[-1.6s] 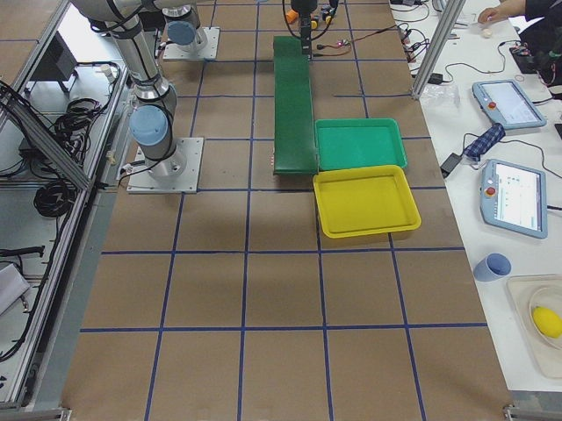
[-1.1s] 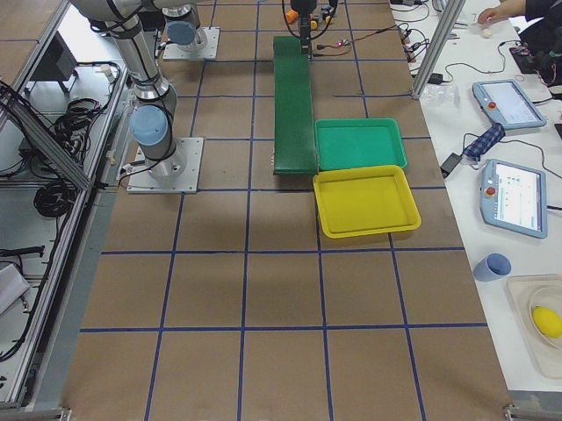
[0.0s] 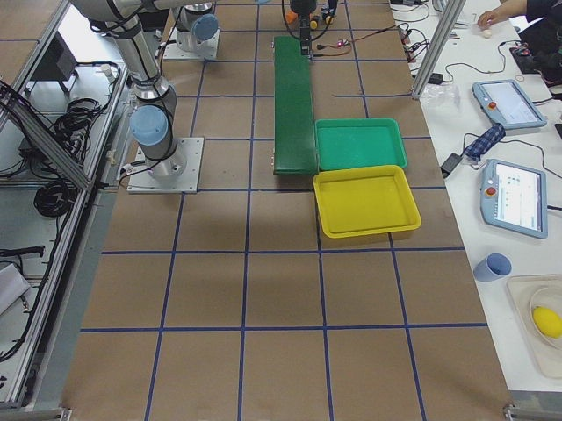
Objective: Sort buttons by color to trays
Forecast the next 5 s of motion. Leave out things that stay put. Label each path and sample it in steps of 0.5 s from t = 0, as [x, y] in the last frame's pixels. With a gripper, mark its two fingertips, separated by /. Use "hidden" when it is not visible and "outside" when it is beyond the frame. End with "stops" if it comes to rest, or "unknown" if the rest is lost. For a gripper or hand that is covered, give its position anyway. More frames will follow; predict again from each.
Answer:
orange cylinder: [292, 17] [292, 17] [291, 16] [290, 15] [289, 15] [289, 16] [291, 22] [294, 27] [294, 33] [291, 41] [291, 44]
robot's left gripper: outside outside/[292, 7] [285, 8]/[294, 15] [285, 14]/[294, 20] [286, 18]/[293, 23] [289, 18]/[294, 21] [291, 15]/[298, 18] [296, 25]/[304, 27] [294, 37]/[303, 39] [289, 44]/[298, 46] [285, 39]/[302, 42]

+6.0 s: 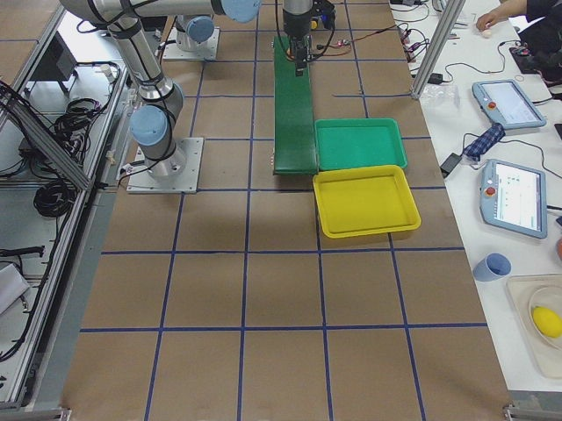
robot's left gripper: [301, 3]/[313, 7] outside/[304, 1] outside/[302, 6] [304, 7]/[303, 13] [306, 12]/[304, 17] [304, 12]/[303, 14] [304, 5]/[304, 8] [302, 14]/[300, 17] [301, 17]/[295, 20] [299, 33]/[292, 36] [298, 42]/[290, 45]
robot's right gripper: [293, 58]/[299, 77] [290, 71]/[295, 90] [284, 92]/[291, 112] [277, 95]/[285, 114] [273, 91]/[287, 108] [270, 95]/[292, 106] [278, 108]/[302, 114] [287, 116]/[311, 117] [287, 124]/[310, 122] [282, 128]/[305, 126] [281, 129]/[303, 127]

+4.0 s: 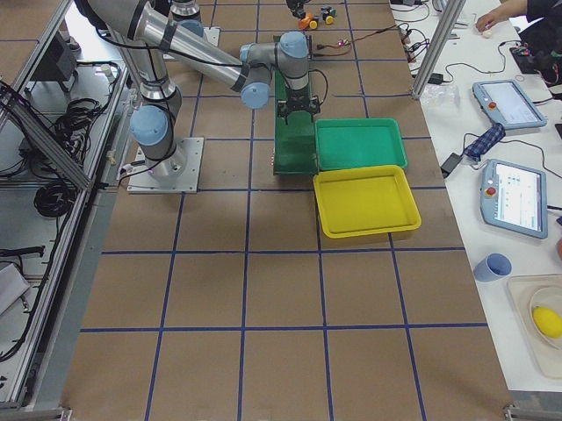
robot's left gripper: [301, 17]/[296, 20] [300, 32]/[292, 35] [298, 41]/[290, 44] [302, 37]/[286, 45] [304, 18]/[292, 27] [303, 7]/[299, 15] [299, 10]/[305, 17] [298, 16]/[308, 21] [299, 21]/[309, 26] stops

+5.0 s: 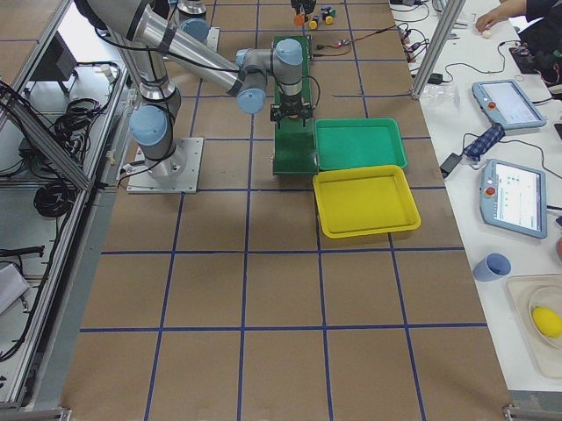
orange cylinder: hidden hidden hidden [294, 119] [295, 122] [295, 125] [293, 127] [292, 130] [292, 133] [293, 137] [293, 141]
orange cylinder: [299, 18] [298, 26] [296, 34] [295, 39] hidden hidden hidden hidden hidden hidden hidden
yellow push button: [313, 23] [313, 23] [313, 23] [313, 23] [313, 23] [313, 23] [313, 23] [313, 23] [309, 21] [303, 17] [296, 20]
robot's left gripper: [300, 22]/[307, 24] [297, 38]/[306, 41] [292, 45]/[303, 48] [291, 34]/[308, 39] [303, 8]/[315, 14] [310, 1]/[319, 9] [312, 13]/[322, 20] [312, 18]/[323, 24] [314, 24]/[319, 27] [309, 17]/[313, 19] [297, 27]/[302, 28]

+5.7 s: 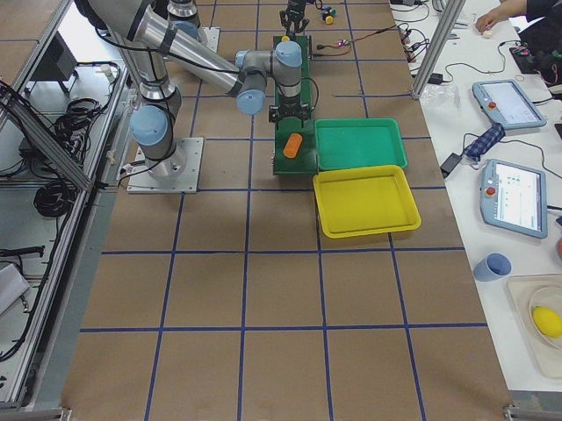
orange cylinder: [292, 146] [293, 150] [293, 155] [292, 164] [289, 182] [286, 201] [282, 204] [277, 204] [273, 204] stops
robot's left gripper: [287, 39]/[298, 43] [292, 21]/[309, 24] [296, 6]/[312, 8] [303, 9]/[319, 9] [313, 6]/[329, 2] [322, 12]/[338, 8] [320, 20]/[334, 17] [320, 25]/[331, 24] [323, 25]/[329, 25] [319, 20]/[325, 21] [303, 28]/[309, 29]

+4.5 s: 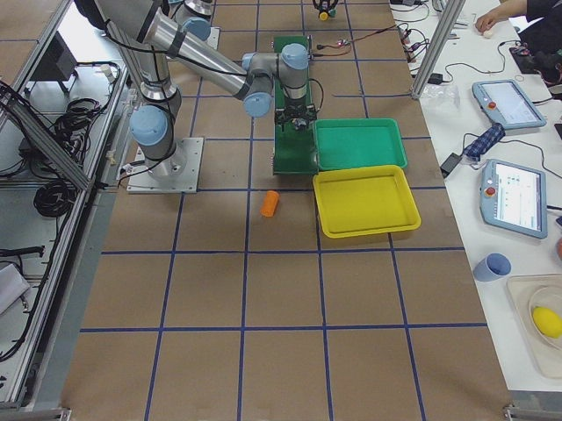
orange cylinder: hidden hidden hidden hidden [293, 109] [292, 114] [292, 118] [293, 121] [293, 124] [292, 126] [291, 129]
green push button: [300, 125] [300, 126] [300, 127] [306, 128] [319, 132] [325, 140] [328, 144] stops
yellow push button: [323, 14] hidden hidden hidden hidden [293, 54] hidden hidden hidden hidden hidden
robot's left gripper: [319, 20]/[325, 21] [303, 28]/[309, 29] [292, 48]/[298, 49] [290, 47]/[303, 48] [302, 18]/[320, 19] outside/[328, 0] outside [323, 1]/outside [318, 9]/[333, 6] [318, 15]/[333, 11] [323, 18]/[333, 15]
robot's right gripper: [285, 131]/[307, 129] [286, 131]/[308, 128] [289, 132]/[304, 130] [303, 130]/[311, 128] [321, 133]/[329, 131] [326, 140]/[335, 139] [320, 137]/[342, 135] [312, 129]/[334, 126] [296, 126]/[318, 124] [284, 127]/[305, 126] [279, 129]/[301, 129]

